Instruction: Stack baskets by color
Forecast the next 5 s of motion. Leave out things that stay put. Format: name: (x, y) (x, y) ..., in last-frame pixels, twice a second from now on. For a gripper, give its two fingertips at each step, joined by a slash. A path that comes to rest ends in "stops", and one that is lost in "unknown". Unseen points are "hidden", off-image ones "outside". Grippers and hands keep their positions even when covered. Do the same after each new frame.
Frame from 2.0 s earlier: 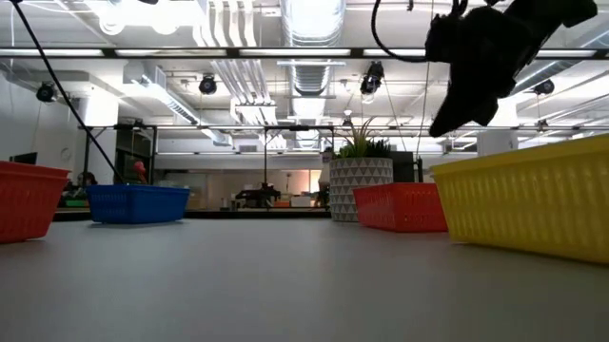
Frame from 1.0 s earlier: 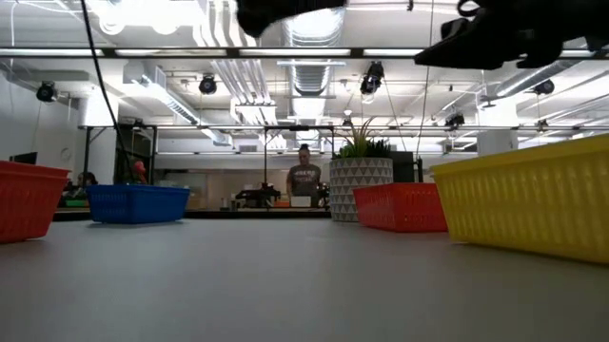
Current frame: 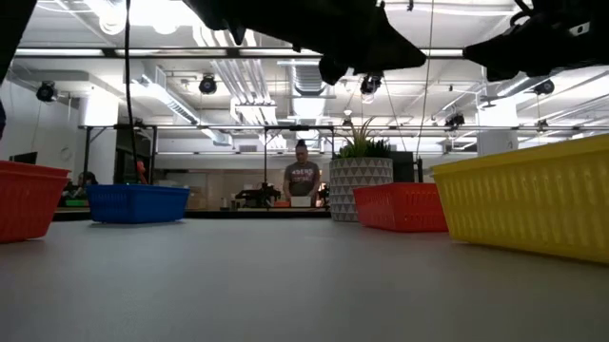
red plastic basket: (407, 207) (407, 207) (407, 207) (407, 207) (407, 207) (407, 207) (407, 207) (408, 207) (404, 195) (369, 142) (334, 90)
robot's left gripper: (420, 59)/(420, 59) (427, 40)/(427, 40) (461, 86)/(462, 85) (429, 150)/(438, 149) (444, 140)/(455, 137) (442, 178)/(454, 178) (437, 195)/(449, 197) (440, 196)/(444, 196) (440, 187)/(440, 187) (429, 159)/(429, 159) (383, 99)/(383, 99)
robot's right gripper: (467, 53)/(467, 53) (471, 53)/(471, 53) (490, 28)/(490, 28) (496, 31)/(496, 31) (496, 32)/(496, 32) (496, 34)/(496, 34) (494, 39)/(494, 39) (494, 39)/(494, 39) (494, 43)/(494, 43) stops

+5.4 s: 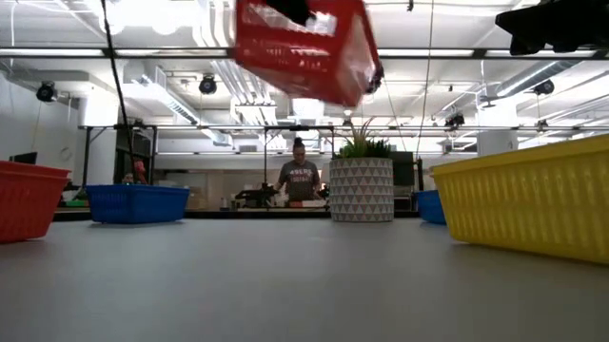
red plastic basket: (306, 48) (161, 28) (46, 73) (12, 118) (13, 148) (12, 167) (11, 173) (11, 173) (11, 173) (11, 187) (11, 190)
robot's left gripper: (308, 19)/(308, 19) outside outside outside outside outside outside outside outside outside outside

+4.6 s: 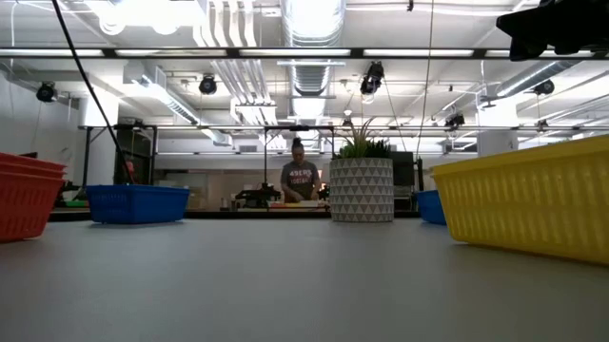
blue plastic basket: (459, 207) (459, 207) (459, 207) (459, 207) (459, 207) (459, 207) (459, 207) (459, 207) (459, 207) (464, 207) (428, 204)
robot's left gripper: outside outside (277, 14)/(277, 14) (286, 67)/(286, 67) (285, 65)/(285, 65) (293, 6)/(293, 6) (255, 15)/(255, 15) (255, 15)/(255, 15) (255, 15)/(255, 15) (262, 9)/(262, 9) outside
robot's right gripper: (498, 45)/(498, 45) (497, 50)/(497, 50) (490, 46)/(490, 46) (468, 67)/(468, 67) (508, 136)/(508, 136) (498, 134)/(498, 134) (479, 148)/(485, 152) (469, 182)/(461, 177) (449, 195)/(444, 191) (433, 197)/(433, 196) (403, 179)/(403, 179)

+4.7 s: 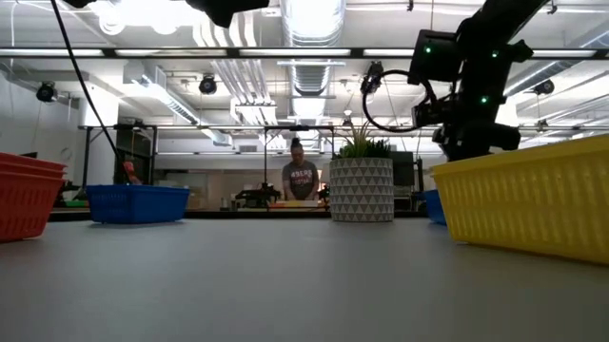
blue plastic basket: (465, 207) (403, 202) (363, 203) (339, 207) stops
robot's left gripper: (268, 2)/(268, 2) outside outside outside (300, 8)/(300, 8) (358, 78)/(358, 78) (354, 121)/(354, 121) (349, 152)/(349, 152) (350, 155)/(347, 155) (369, 186)/(363, 191) (368, 186)/(365, 190)
robot's right gripper: (434, 196)/(433, 196) (368, 171)/(368, 171) (289, 174)/(291, 174) (300, 125)/(302, 131) (406, 66)/(395, 76) (461, 51)/(451, 57) (471, 61)/(464, 65) (471, 62)/(465, 66) (470, 65)/(464, 69) stops

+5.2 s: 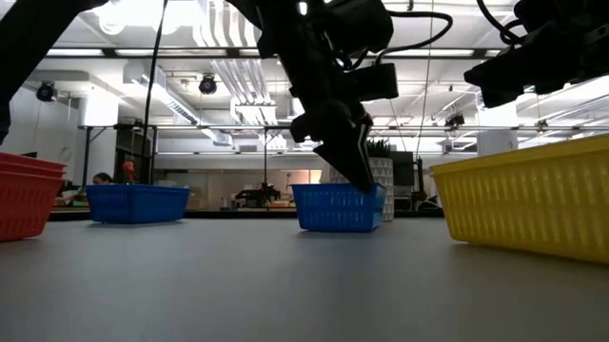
blue plastic basket: (339, 207) (285, 171) (187, 142) (149, 150) (138, 163) (139, 185) (140, 194) stops
robot's left gripper: (368, 187)/(366, 189) (310, 160)/(310, 160) (198, 125)/(198, 125) (152, 133)/(152, 133) (142, 154)/(142, 154) (152, 166)/(150, 167) (169, 139)/(166, 143) (247, 87)/(249, 85) (284, 82)/(287, 79) (288, 63)/(290, 61) (287, 64)/(290, 61)
robot's right gripper: (469, 69)/(464, 72) (471, 77)/(466, 80) (470, 75)/(465, 78) (470, 73)/(465, 76) (470, 73)/(465, 76) (470, 74)/(465, 77) (470, 75)/(465, 78) (470, 79)/(464, 82) (468, 73)/(463, 77) (560, 3)/(556, 6) outside

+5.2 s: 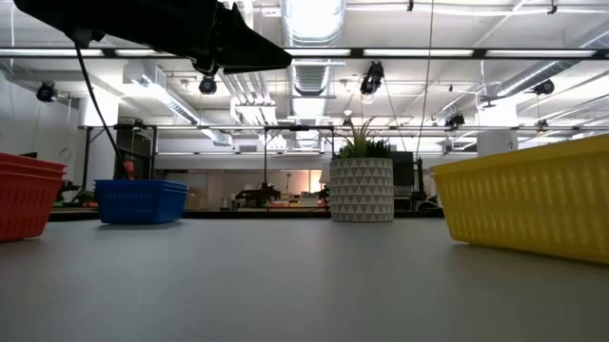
yellow plastic basket: hidden hidden hidden hidden hidden (561, 82) (548, 58) (543, 75) (542, 110) (544, 136) (546, 158)

